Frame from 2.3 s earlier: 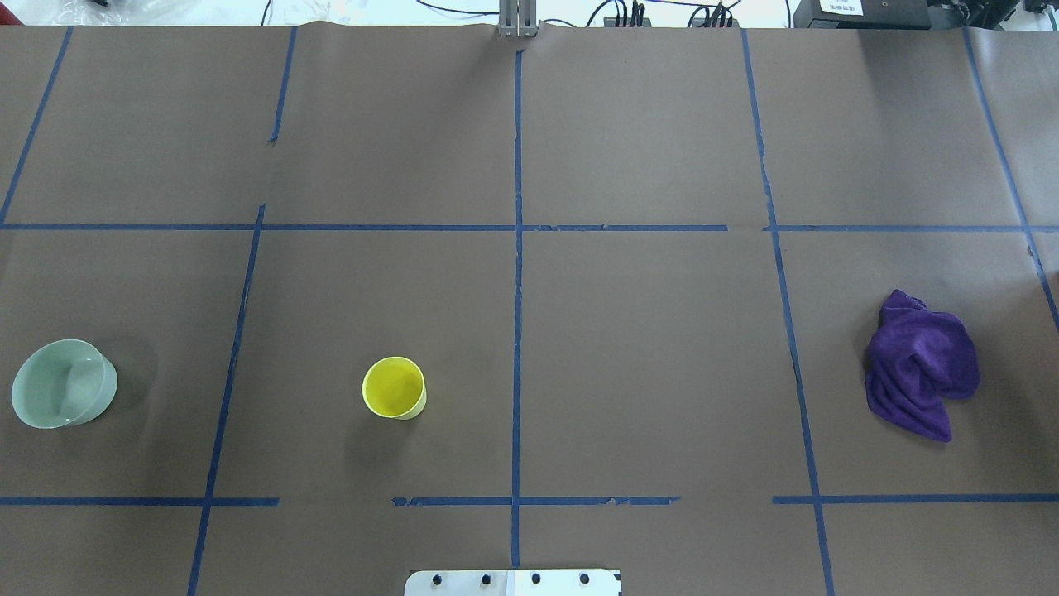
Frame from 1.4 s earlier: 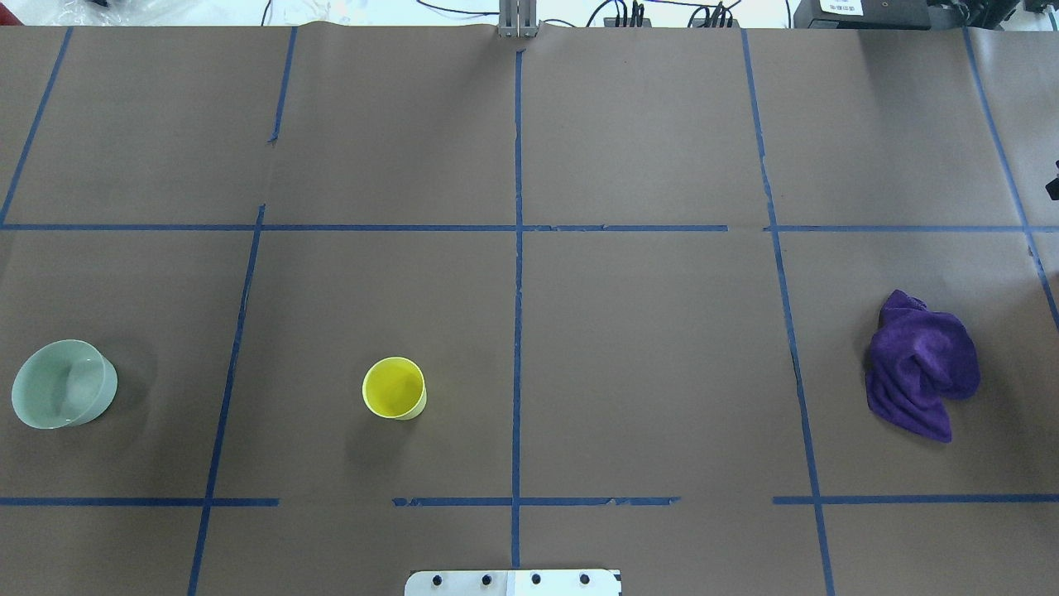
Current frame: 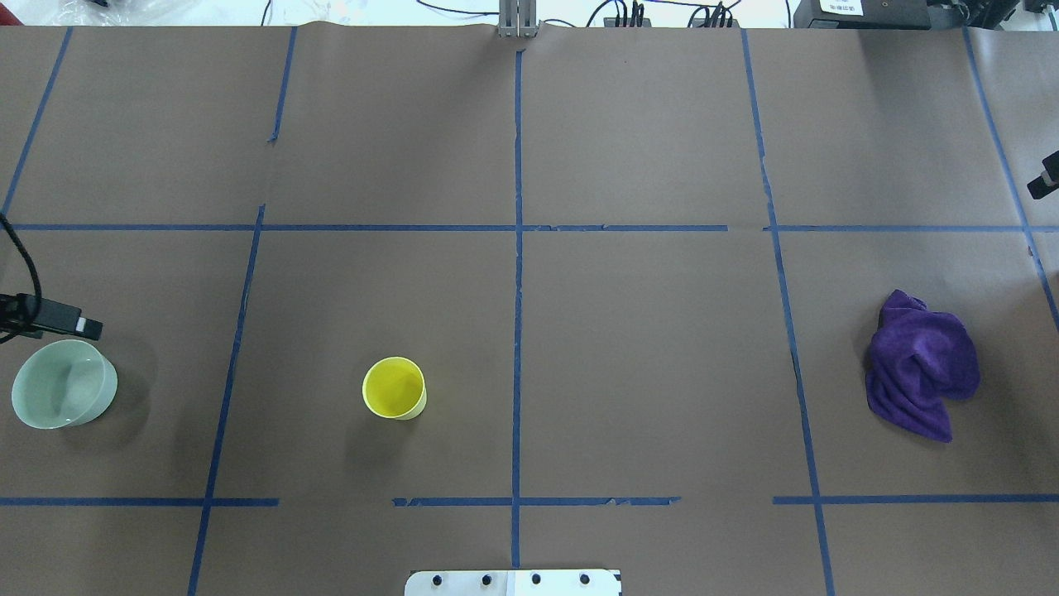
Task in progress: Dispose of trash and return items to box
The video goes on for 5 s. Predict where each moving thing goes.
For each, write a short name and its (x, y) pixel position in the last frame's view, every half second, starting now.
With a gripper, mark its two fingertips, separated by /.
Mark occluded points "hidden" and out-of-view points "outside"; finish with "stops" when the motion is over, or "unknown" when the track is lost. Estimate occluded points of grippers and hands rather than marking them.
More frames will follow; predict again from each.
yellow cup: (394, 389) (394, 389) (394, 389) (394, 389) (394, 389) (394, 389) (394, 389) (399, 386) (371, 316) (262, 235) hidden
robot's left gripper: (61, 331)/(113, 333) (253, 360)/(311, 350) (318, 354)/(383, 349) (337, 389)/(402, 388) (339, 395)/(403, 395) (344, 395)/(402, 395) (354, 397)/(397, 396) (383, 396)/(386, 396) (366, 341)/(369, 341) (217, 224)/(220, 224) (6, 181)/(9, 182)
robot's right gripper: (1042, 198)/outside (1042, 201)/outside (1040, 205)/outside (1038, 207)/outside (1038, 209)/outside (1039, 212)/outside (1040, 215)/outside (1037, 216)/outside (1032, 216)/outside stops

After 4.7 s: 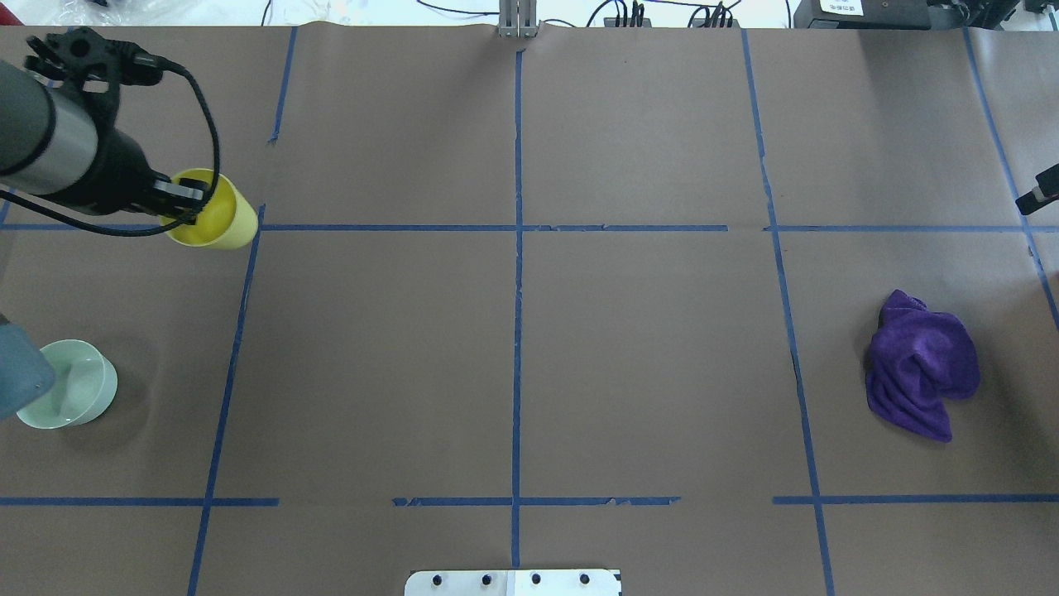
robot's left gripper: (147, 206)/(150, 206) outside outside outside outside outside outside outside outside outside outside
robot's right gripper: (1028, 215)/outside (1025, 217)/outside (1024, 218)/outside (1020, 221)/outside (1013, 226)/outside (1011, 225)/outside (974, 226)/(1028, 228) (913, 310)/(976, 315) (896, 353)/(959, 367) (892, 360)/(935, 370) (906, 363)/(909, 364)

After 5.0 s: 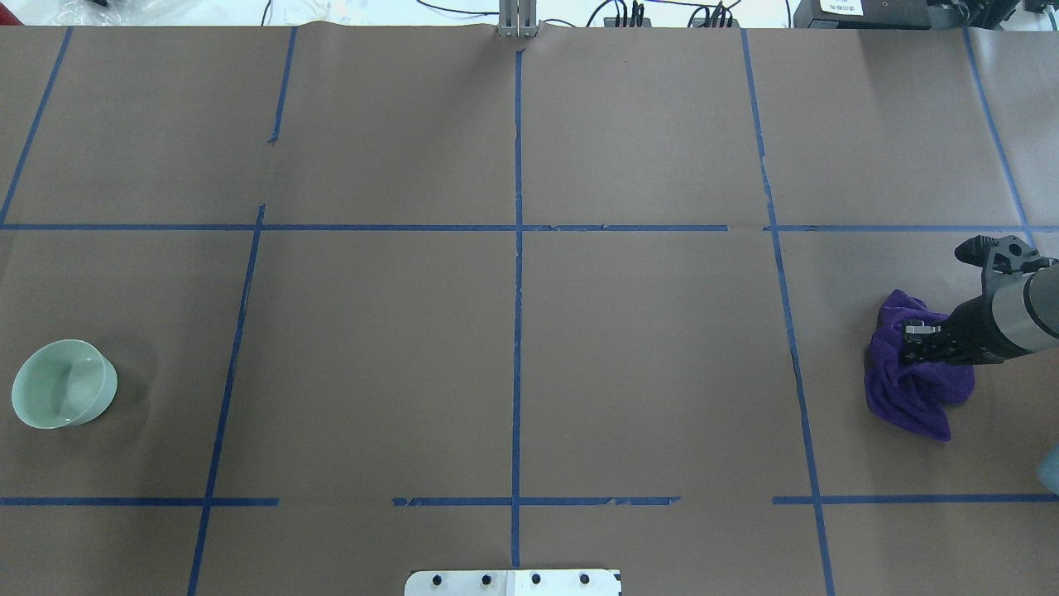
purple cloth: (913, 366) (900, 332) (1018, 300) hidden hidden hidden hidden hidden hidden hidden hidden
robot's left gripper: outside outside outside outside outside/(26, 336) (1, 352)/(57, 364) (21, 369)/(74, 382) (21, 374)/(74, 386) (23, 375)/(74, 387) (51, 383)/(57, 384) (50, 378)/(52, 378)
robot's right gripper: (906, 363)/(910, 364) (938, 316)/(941, 317) outside outside outside outside outside outside outside outside outside

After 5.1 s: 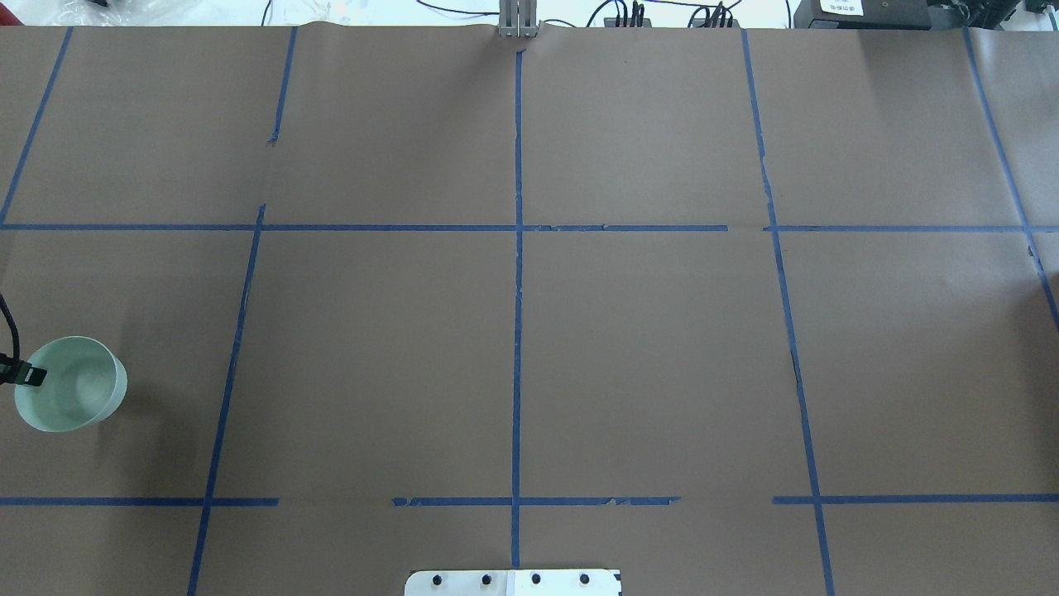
robot's left gripper: (45, 377)/(46, 377) outside outside outside outside outside outside outside outside outside outside

